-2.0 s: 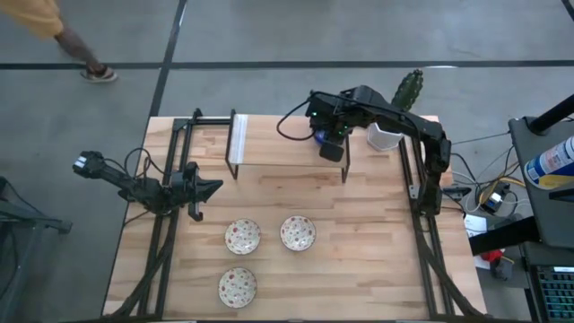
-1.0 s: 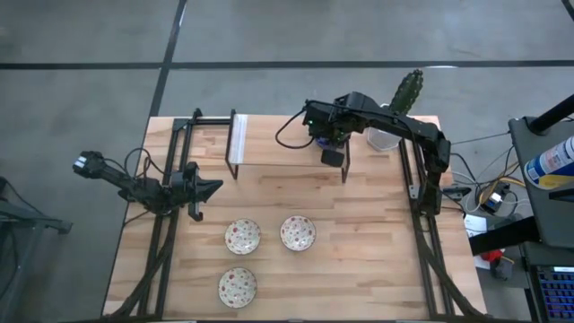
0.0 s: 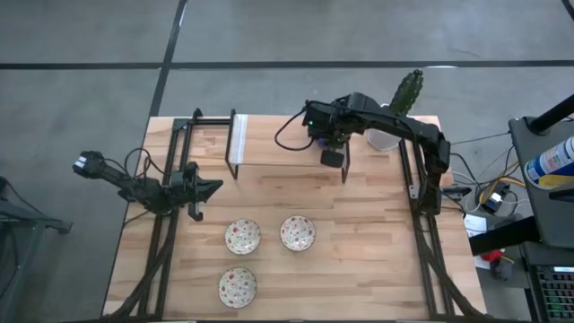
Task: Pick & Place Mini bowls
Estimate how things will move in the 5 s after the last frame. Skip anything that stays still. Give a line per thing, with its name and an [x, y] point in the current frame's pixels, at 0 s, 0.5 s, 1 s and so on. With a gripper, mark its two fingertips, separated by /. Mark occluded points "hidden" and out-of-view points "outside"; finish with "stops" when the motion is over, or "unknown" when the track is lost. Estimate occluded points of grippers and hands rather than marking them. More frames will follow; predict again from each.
robot's right gripper: [330, 141]/[330, 141] [324, 154]/[324, 154] [311, 185]/[311, 185] [310, 225]/[306, 218] [313, 249]/[309, 243] [306, 253]/[302, 248] [307, 256]/[304, 251] [307, 255]/[305, 251] [307, 255]/[304, 250] [305, 250]/[303, 246] [304, 247]/[304, 247]

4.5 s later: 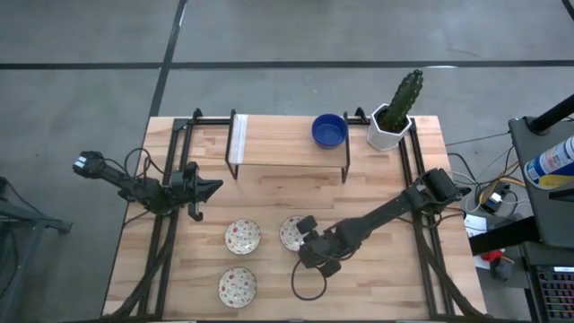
white floral mini bowl: [297, 233] [294, 229] [292, 224] [290, 220] [282, 185] [284, 145] [284, 132] [285, 133] [288, 136] stops
robot's right gripper: [305, 250]/[303, 246] [304, 247]/[304, 247] [301, 246]/[301, 245] [297, 236]/[297, 236] [287, 206]/[287, 206] [286, 162]/[286, 162] [282, 143]/[282, 142] [289, 153]/[289, 152] stops

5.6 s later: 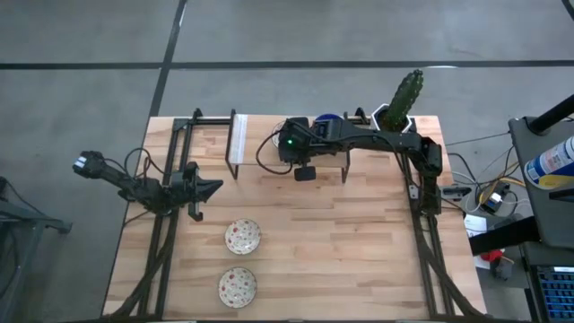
robot's right gripper: [290, 154]/[289, 150] [288, 154]/[287, 150] [298, 172]/[298, 171] [322, 195]/[322, 195] [355, 201]/[355, 201] [364, 204]/[364, 204] [369, 203]/[369, 203] [364, 207]/[364, 207] stops

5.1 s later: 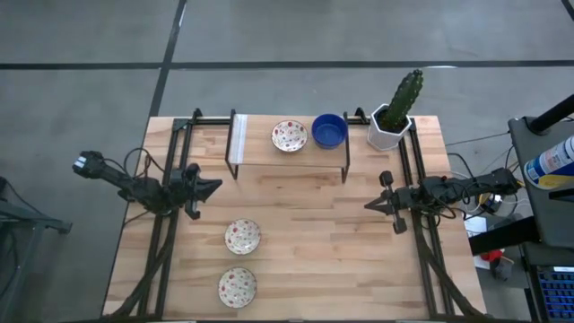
white floral mini bowl: [242, 237] [242, 237] [242, 237] [242, 237] [242, 237] [242, 237] [243, 236] [243, 232] [240, 227] [246, 223] [256, 209]
robot's left gripper: [220, 182]/[220, 182] [229, 202]/[229, 202] [242, 203]/[243, 209] [248, 234]/[248, 243] [242, 244]/[242, 252] [238, 251]/[238, 260] [240, 249]/[239, 257] [240, 248]/[240, 253] [242, 247]/[242, 248] [246, 246]/[246, 246] [257, 229]/[257, 229]

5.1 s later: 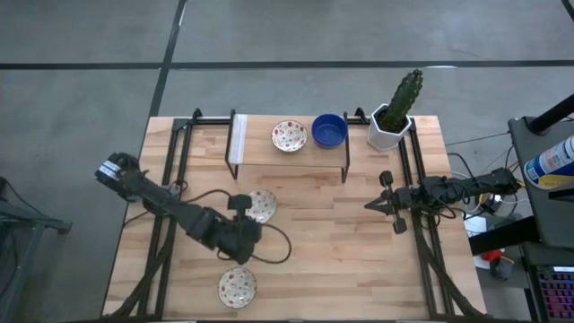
white floral mini bowl: [258, 206] [272, 176] [281, 135] [287, 130] [288, 130] [288, 131] hidden hidden hidden hidden hidden
robot's left gripper: [260, 225]/[260, 225] [272, 192]/[272, 192] [280, 151]/[280, 151] [288, 142]/[288, 142] [288, 142]/[288, 142] [289, 145]/[289, 145] [288, 148]/[288, 149] [288, 146]/[288, 149] [288, 143]/[288, 148] stops

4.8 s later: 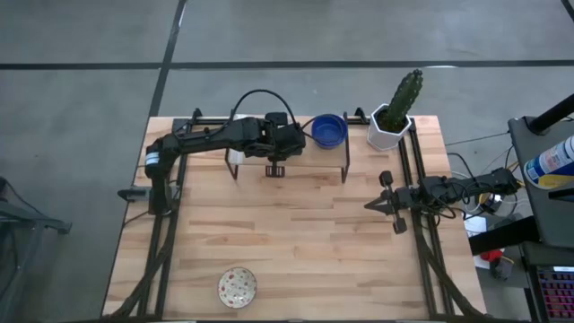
robot's left gripper: [285, 140]/[285, 146] [285, 139]/[285, 145] [287, 135]/[287, 140] [288, 140]/[288, 146] [287, 132]/[287, 138] [278, 167]/[278, 172] [269, 224]/[267, 231] [250, 268]/[249, 275] [242, 295]/[241, 302] [237, 317]/outside [234, 314]/[233, 321]

